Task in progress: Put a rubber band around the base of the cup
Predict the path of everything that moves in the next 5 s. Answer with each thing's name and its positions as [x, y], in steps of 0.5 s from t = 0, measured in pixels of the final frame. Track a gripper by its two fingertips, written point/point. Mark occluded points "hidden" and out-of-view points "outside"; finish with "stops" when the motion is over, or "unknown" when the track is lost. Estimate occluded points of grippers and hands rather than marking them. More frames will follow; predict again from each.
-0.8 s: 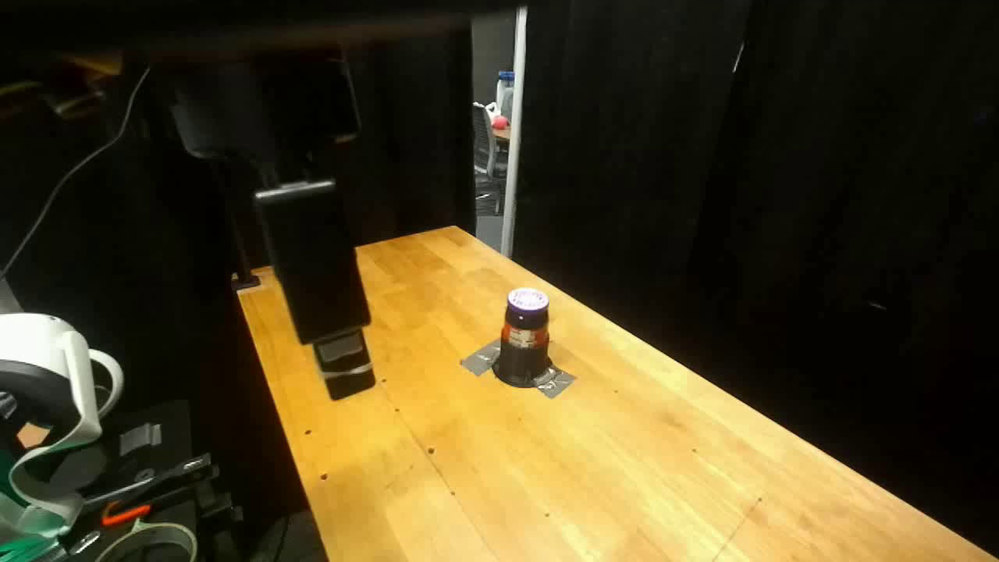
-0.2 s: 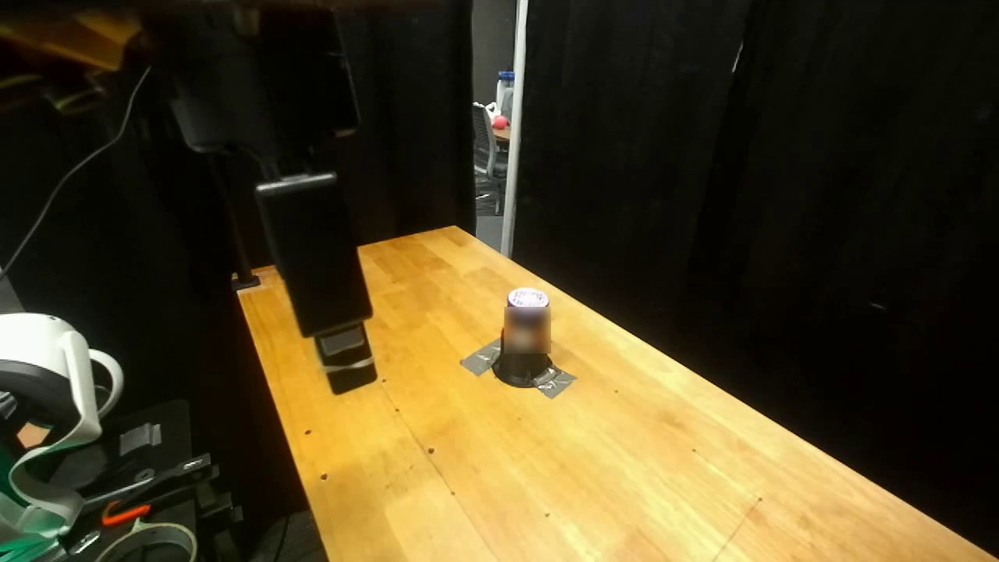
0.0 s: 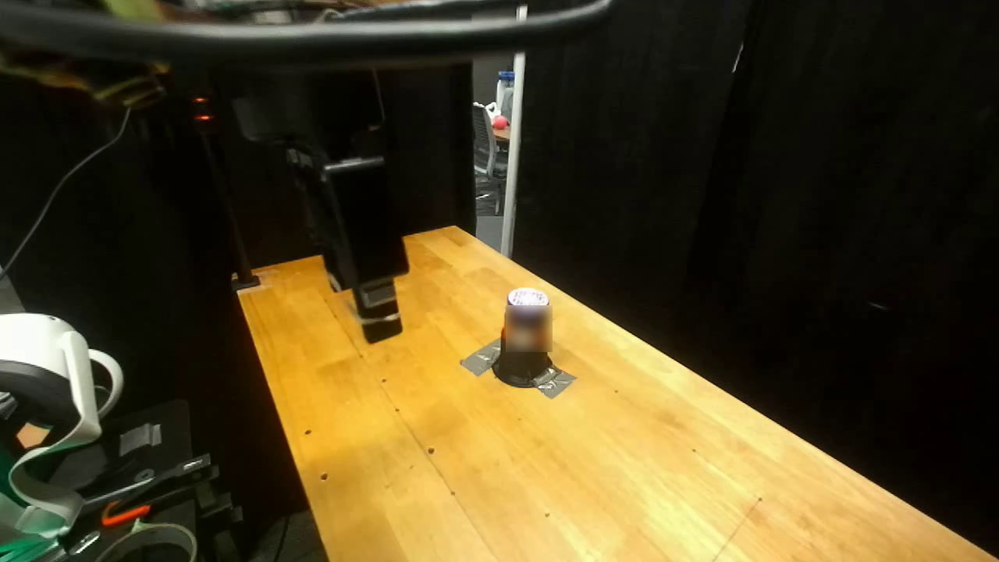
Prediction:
rubber band: [357, 303] [415, 249] [482, 244] [510, 265] [537, 286] [541, 302] [536, 308] [537, 309] [525, 306] [509, 316] [509, 322]
gripper: [384, 342]/[349, 295] [444, 271]/[399, 253] [503, 260]/[466, 245] [550, 274]/[514, 258] [570, 304]/[535, 286] [555, 326]/[521, 306] [551, 331]/[516, 308] [553, 331]/[519, 307] [544, 326]/[509, 301] [522, 341]/[488, 314] [512, 347]/[496, 334]

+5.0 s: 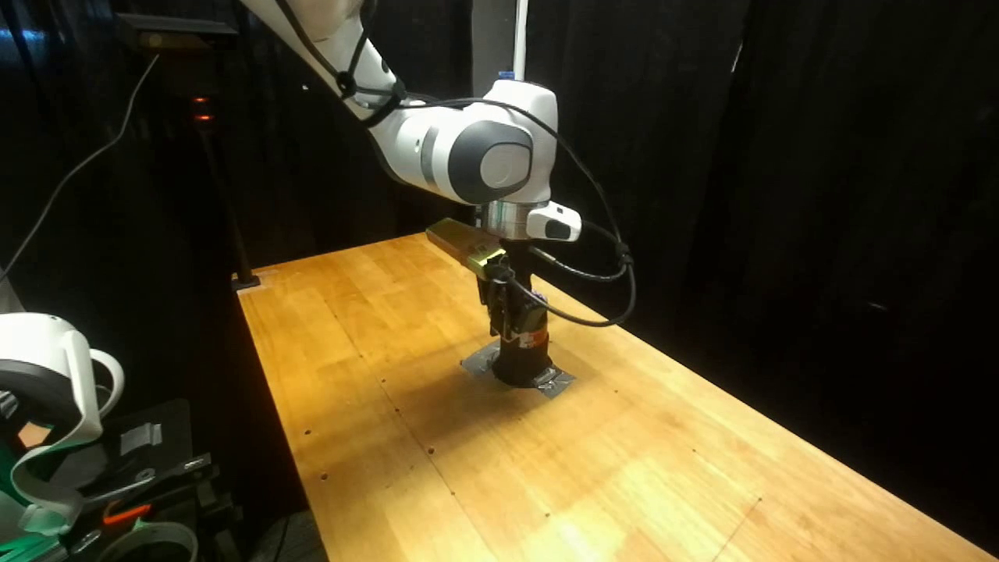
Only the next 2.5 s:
rubber band: [509, 322] [506, 316] [495, 306] [481, 293] [470, 283] [472, 284]
gripper: [512, 347]/[496, 334] [509, 338]/[506, 337] [515, 333]/[512, 331] [513, 310]/[509, 309] [495, 293]/[490, 292] [491, 294]/[484, 291]

